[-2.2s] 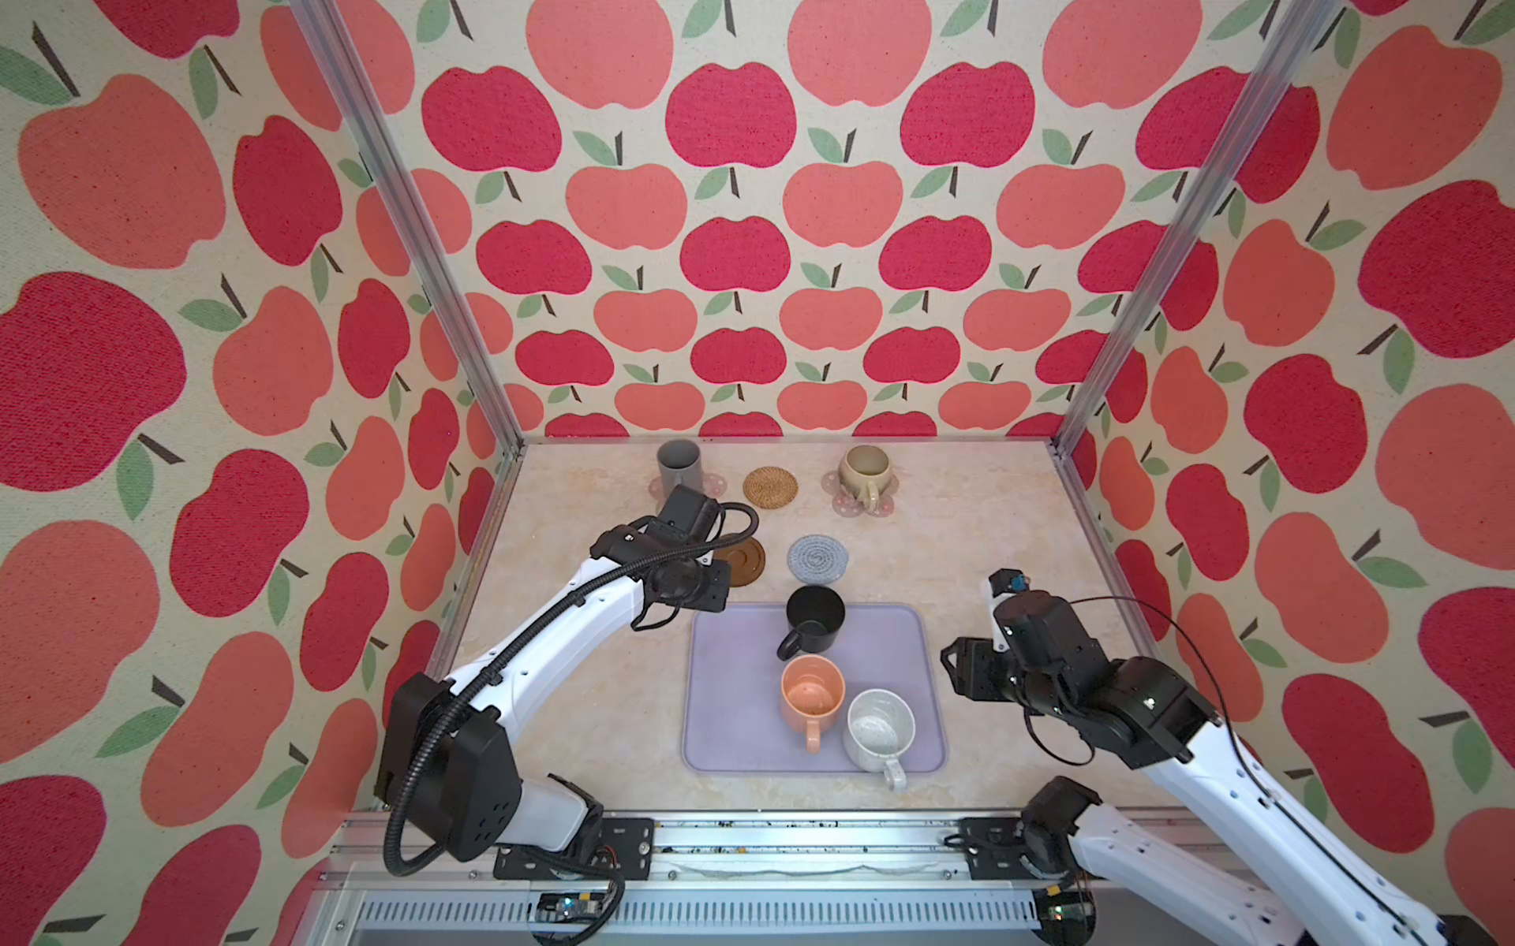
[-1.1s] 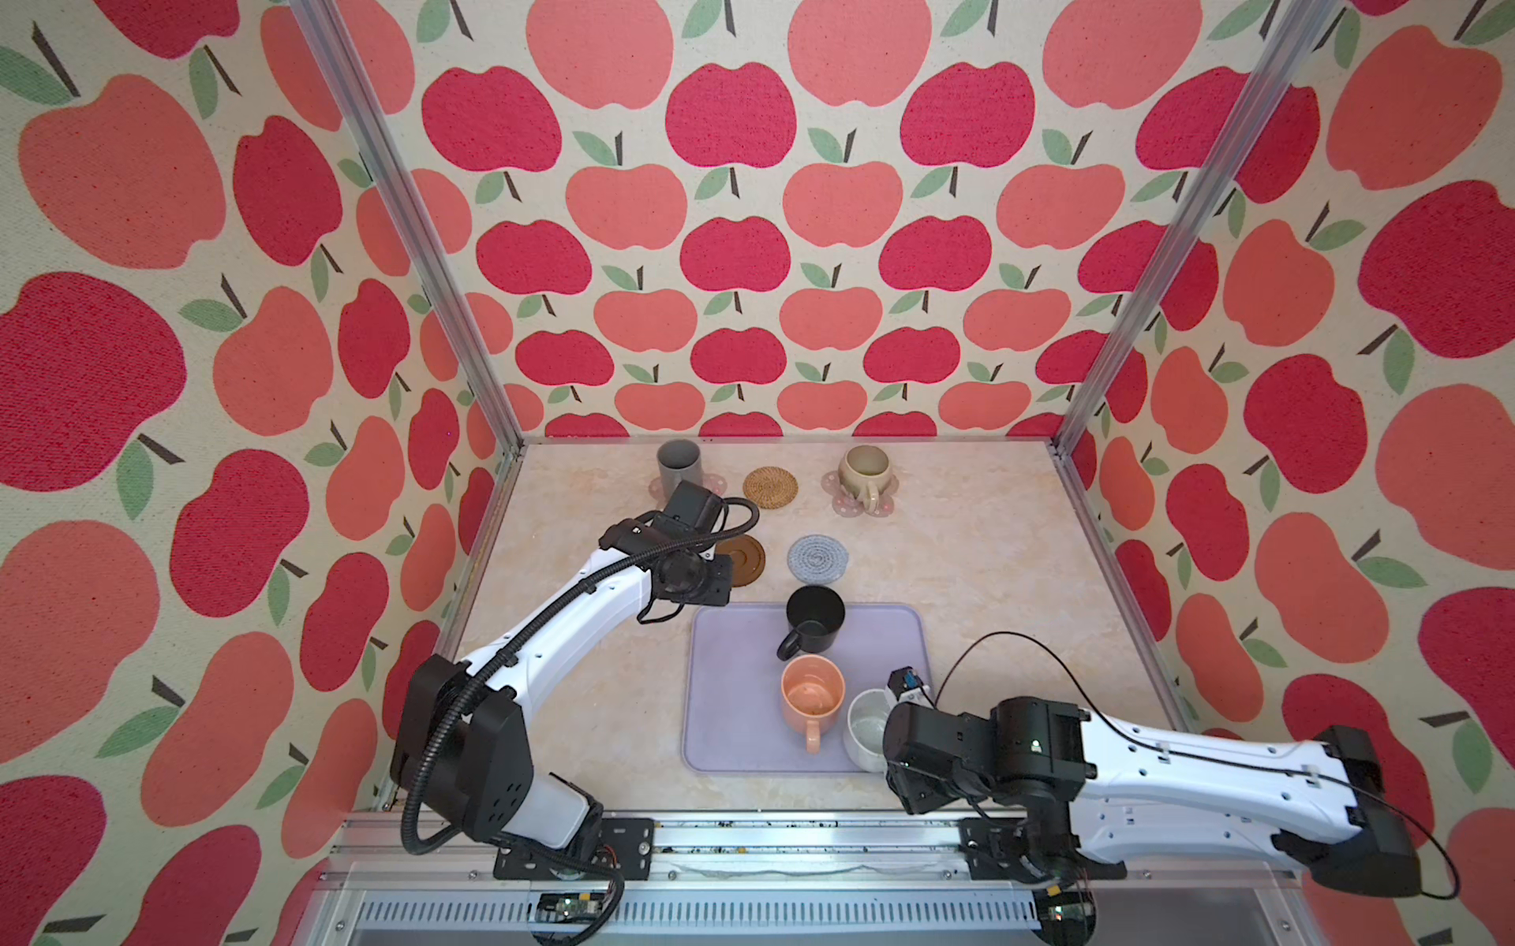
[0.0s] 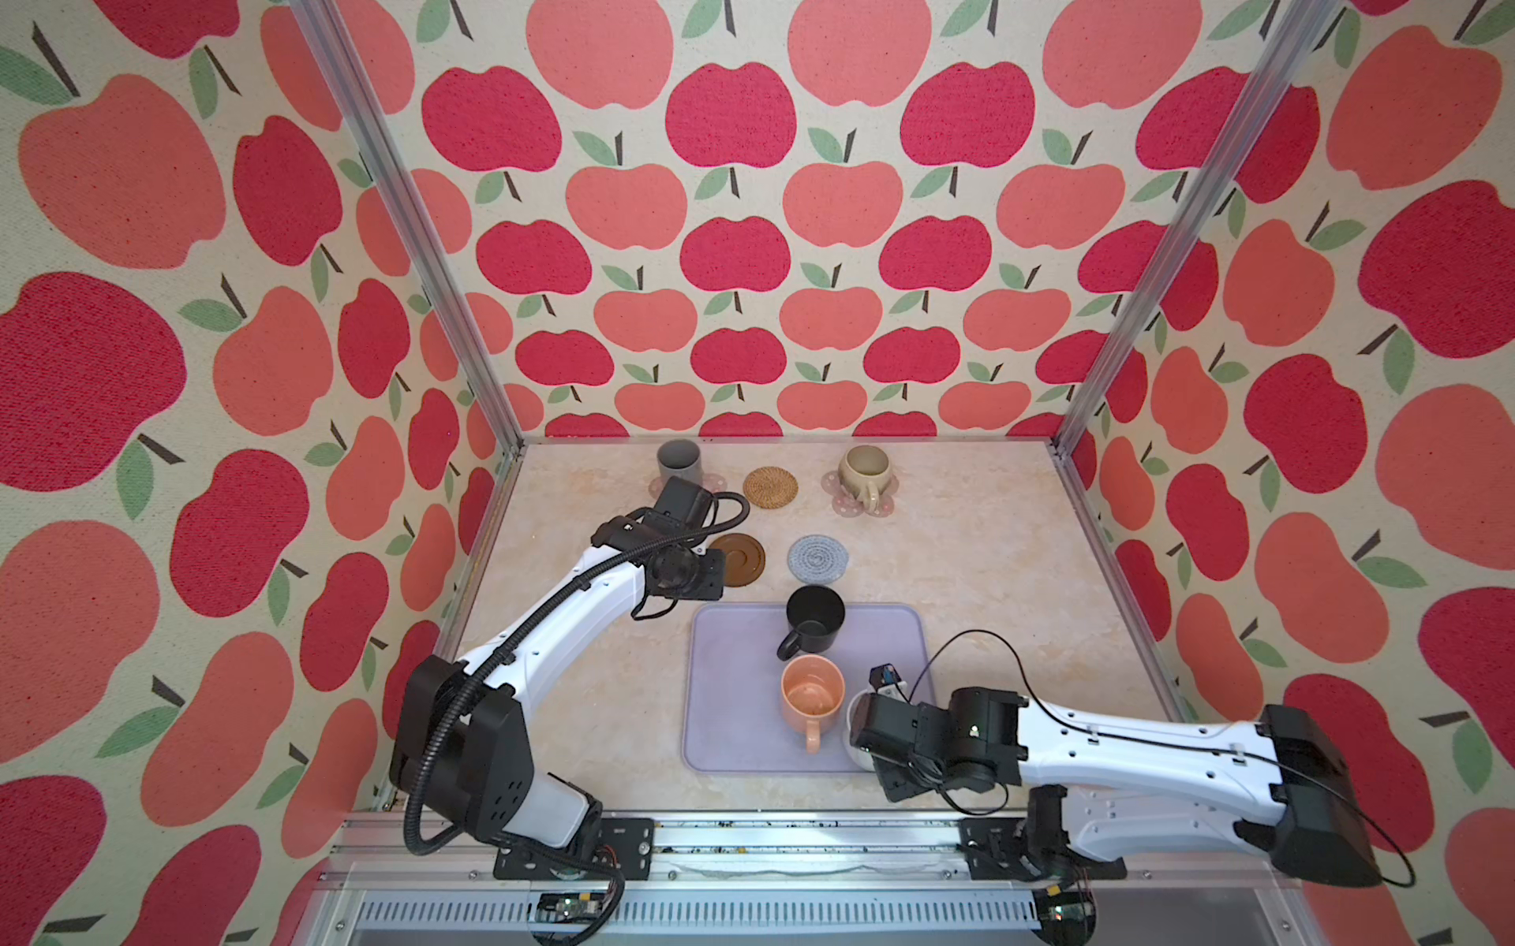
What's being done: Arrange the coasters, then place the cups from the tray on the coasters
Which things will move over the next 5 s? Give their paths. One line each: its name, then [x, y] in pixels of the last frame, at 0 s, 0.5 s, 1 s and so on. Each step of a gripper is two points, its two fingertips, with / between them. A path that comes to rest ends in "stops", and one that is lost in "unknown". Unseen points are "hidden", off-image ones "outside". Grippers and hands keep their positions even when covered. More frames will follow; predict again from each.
white mug: [881, 728] [886, 722] [895, 709] [901, 696] [897, 688] [895, 683] [895, 670] [899, 636] [889, 585] [866, 539] [835, 508]
robot's left gripper: [700, 583]/[721, 584] [699, 583]/[721, 583] [699, 585]/[719, 586] [696, 585]/[717, 585] [695, 584]/[715, 584] [695, 585]/[715, 584] [695, 585]/[716, 584] [693, 579]/[713, 577] [691, 563]/[711, 561] [680, 554]/[700, 551] [671, 550]/[691, 547]
robot's right gripper: [881, 774]/[906, 766] [887, 770]/[899, 767] [903, 754]/[914, 752] [912, 731]/[923, 729] [898, 723]/[919, 718] [901, 714]/[912, 712] [902, 708]/[913, 706] [905, 677]/[916, 675] [900, 627]/[910, 625] [870, 575]/[880, 573] [835, 539]/[845, 537]

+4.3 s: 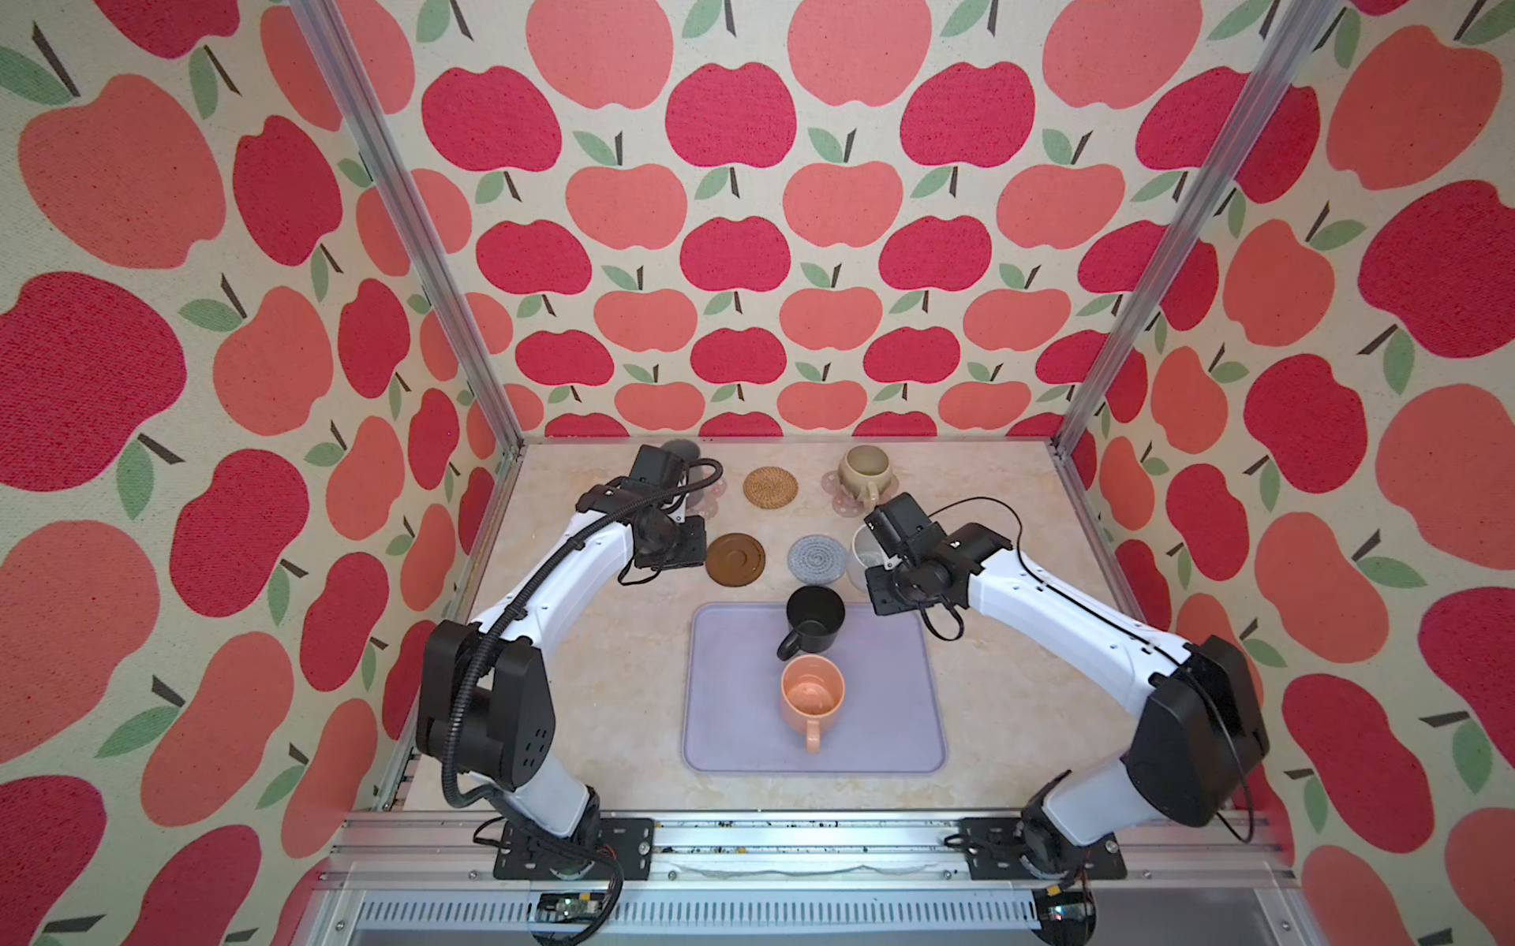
white mug: [878, 551] [847, 520] [817, 490] [802, 479] [795, 475] [790, 471] stops
robot's right gripper: [882, 594]/[892, 592] [849, 552]/[859, 551] [820, 526]/[829, 524] [805, 512]/[814, 510] [796, 504]/[804, 503] [790, 495]/[798, 494] stops

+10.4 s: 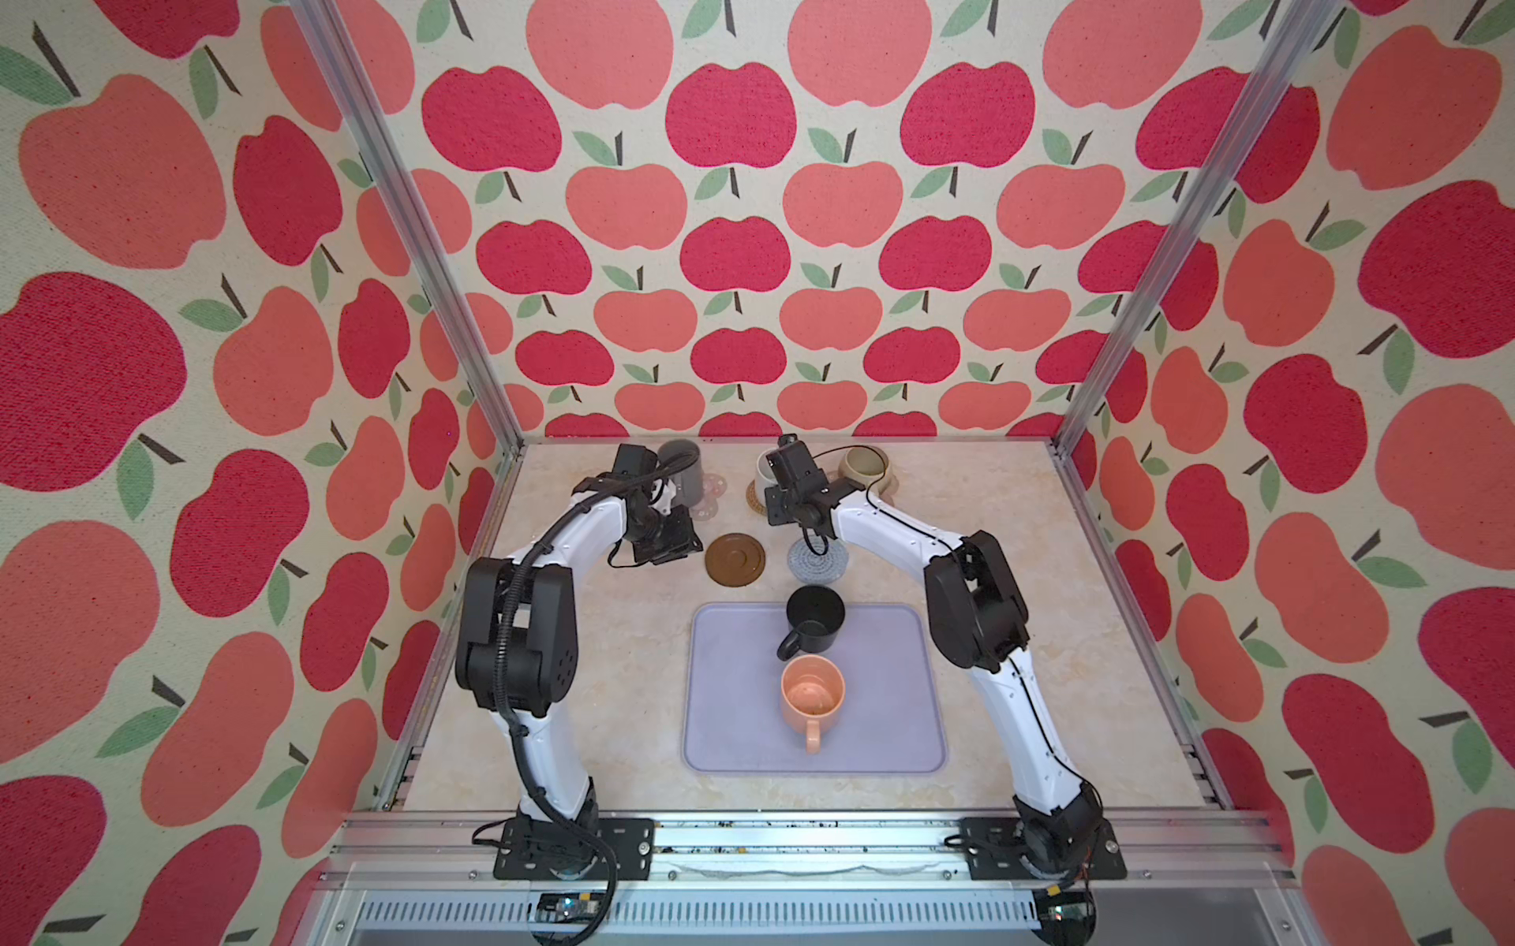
robot's left gripper: [687, 553]/[702, 547] [688, 548]/[703, 542] [690, 548]/[704, 542] [690, 549]/[704, 543] [690, 549]/[704, 543] [690, 550]/[704, 543] [691, 551]/[705, 545] [690, 564]/[707, 559] [705, 601]/[727, 600] [709, 623]/[732, 625] [701, 625]/[723, 626]
robot's right gripper: [780, 499]/[788, 498] [782, 497]/[791, 496] [780, 491]/[788, 489] [780, 491]/[789, 489] [780, 494]/[788, 493] [776, 495]/[791, 494] [780, 498]/[800, 496] [807, 496]/[833, 494] [856, 544]/[887, 541] [893, 587]/[926, 587] [915, 637]/[950, 639]

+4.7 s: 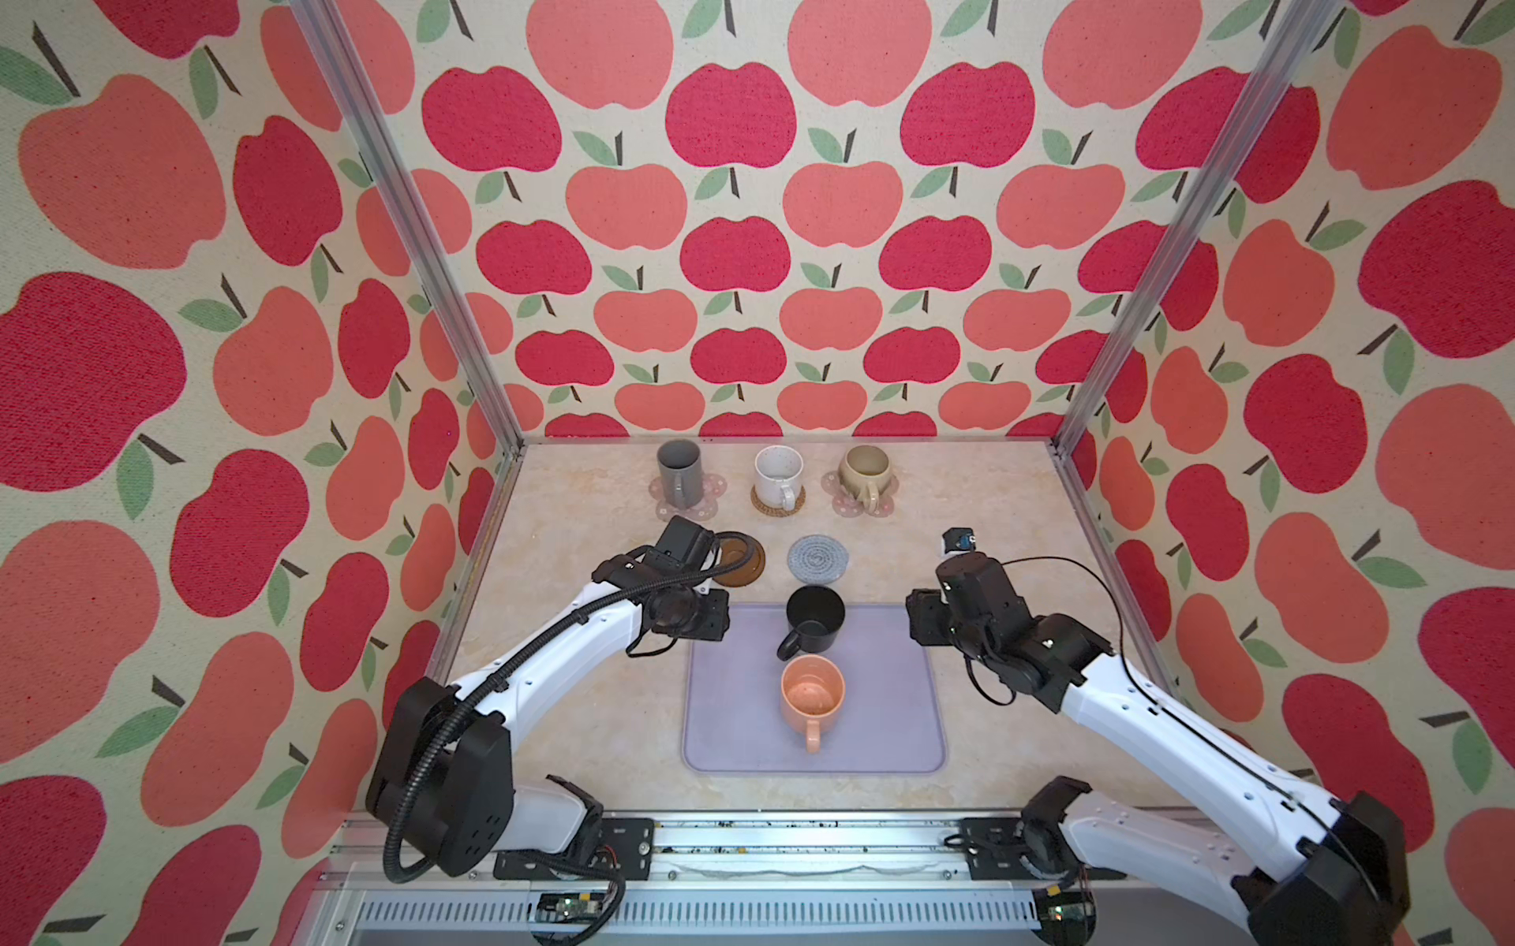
robot's right gripper: [907, 602]/[942, 603] [910, 658]/[944, 660] [896, 694]/[929, 692] [844, 731]/[869, 722] [816, 740]/[828, 734] [806, 741]/[815, 736] [833, 745]/[844, 739] [807, 749]/[838, 733] [788, 747]/[817, 732] [815, 749]/[843, 737] [832, 748]/[859, 736]

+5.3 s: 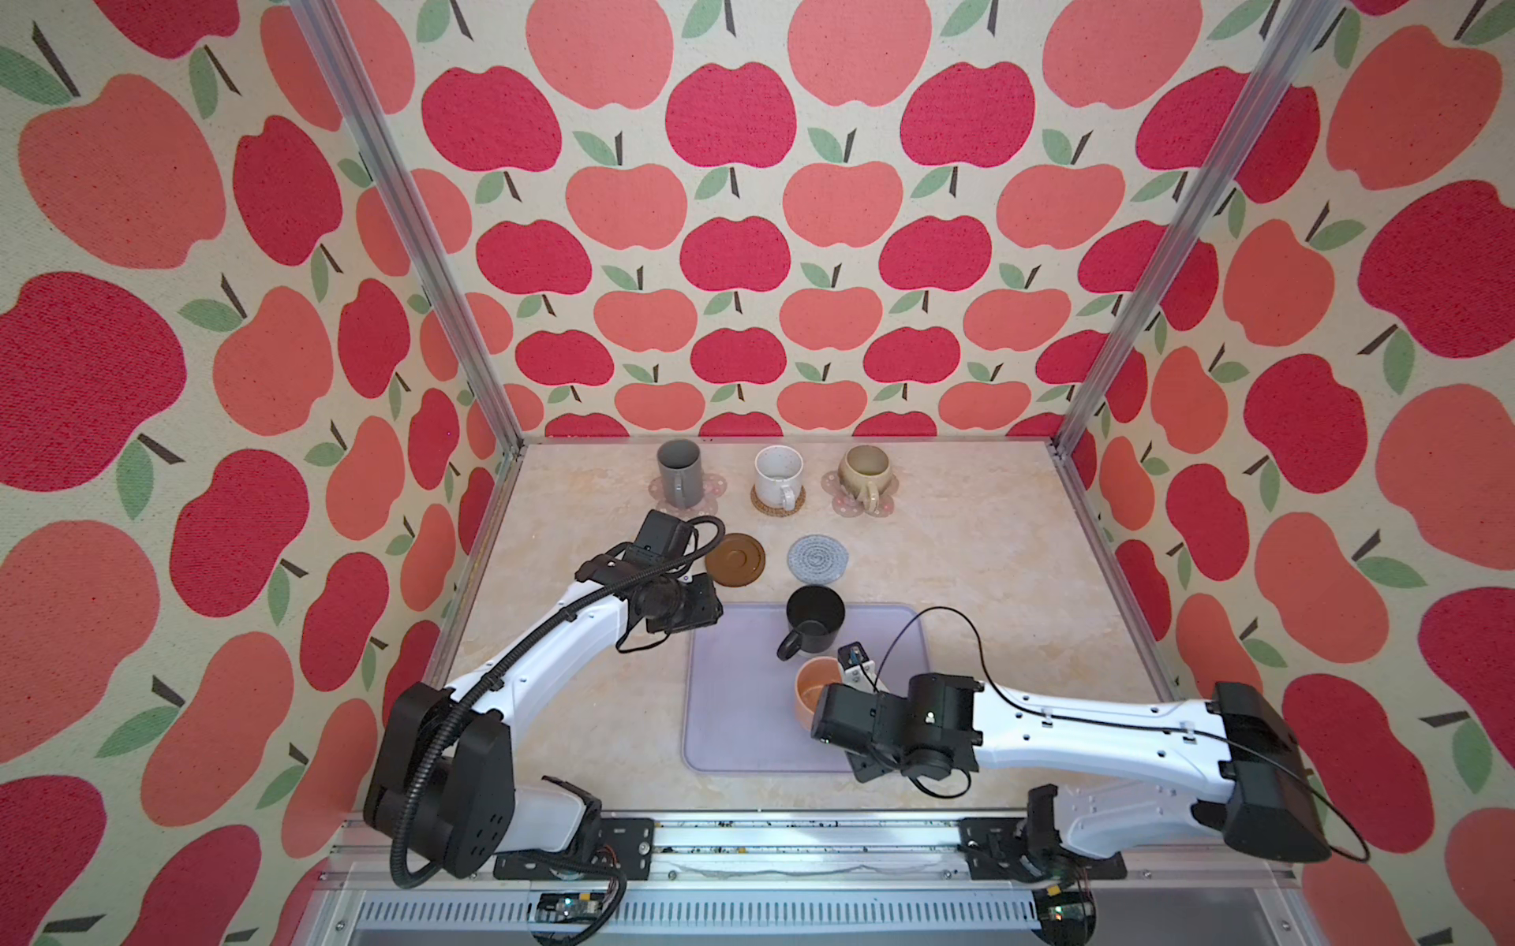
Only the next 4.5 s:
orange mug: [826, 693] [826, 693] [826, 693] [826, 693] [826, 693] [825, 692] [825, 689] [840, 688] [872, 680] [907, 657]
robot's right gripper: [855, 745]/[882, 734] [838, 753]/[868, 737] [826, 756]/[855, 736] [825, 753]/[851, 733] [832, 741]/[851, 729] [839, 737]/[848, 731] [839, 737]/[848, 731] [854, 735]/[864, 729] [886, 732]/[896, 728] [915, 712]/[926, 709]

